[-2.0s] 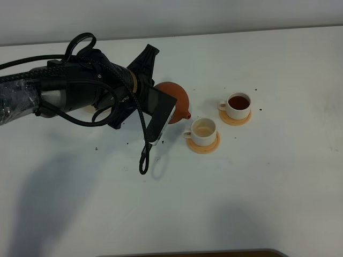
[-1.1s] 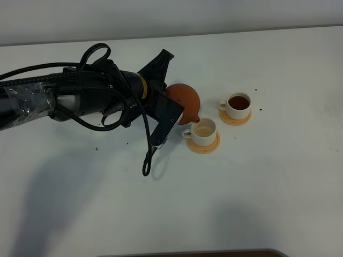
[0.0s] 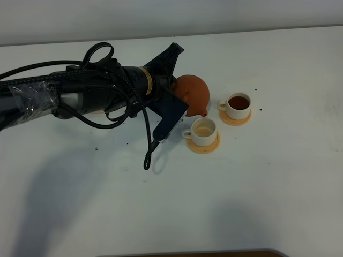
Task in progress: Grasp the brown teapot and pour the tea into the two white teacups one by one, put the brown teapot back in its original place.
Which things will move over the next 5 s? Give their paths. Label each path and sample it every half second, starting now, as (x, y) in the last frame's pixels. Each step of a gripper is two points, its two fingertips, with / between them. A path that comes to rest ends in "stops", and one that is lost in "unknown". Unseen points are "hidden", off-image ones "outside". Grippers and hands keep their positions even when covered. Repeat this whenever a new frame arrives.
brown teapot: (189, 95) (189, 95) (193, 94) (195, 94) (196, 94) (199, 92) (203, 90) stops
black robot gripper: (174, 80)/(170, 84) (175, 79)/(171, 83) (180, 74)/(176, 79) (183, 73)/(179, 77) (186, 71)/(183, 76) (192, 68)/(188, 72) (197, 65)/(193, 70) (199, 64)/(196, 69) (200, 63)/(197, 68) (201, 63)/(198, 67) (202, 61)/(200, 66)

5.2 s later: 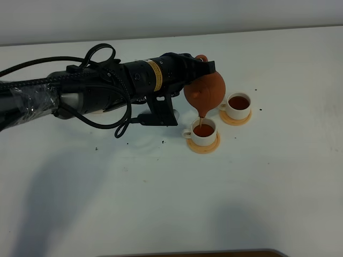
brown teapot: (205, 89) (208, 87) (210, 86) (210, 86) (211, 86) (212, 85) (212, 86) (212, 95) (200, 83) (181, 79) (157, 114)
black robot gripper: (203, 61)/(201, 66) (206, 59)/(204, 64) (208, 58)/(206, 63) (209, 58)/(208, 63) (211, 58)/(209, 63) (211, 57)/(210, 63) (211, 59)/(210, 64) (211, 67)/(209, 73) (191, 61)/(188, 66) (163, 66)/(160, 70) (136, 116)/(138, 120)

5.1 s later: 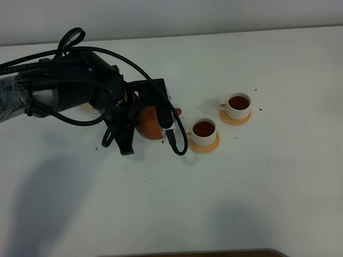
brown teapot: (153, 120) (151, 143) (121, 129) (92, 111) (86, 94) (91, 89) (97, 87) stops
black robot gripper: (131, 124)/(135, 128) (130, 149)/(134, 152) (99, 141)/(104, 144) (71, 129)/(77, 131) (72, 113)/(78, 115) (77, 108)/(83, 109) (84, 105)/(90, 106) (79, 103)/(92, 105) (70, 102)/(88, 105) (44, 117)/(63, 120) (11, 197)/(32, 199)

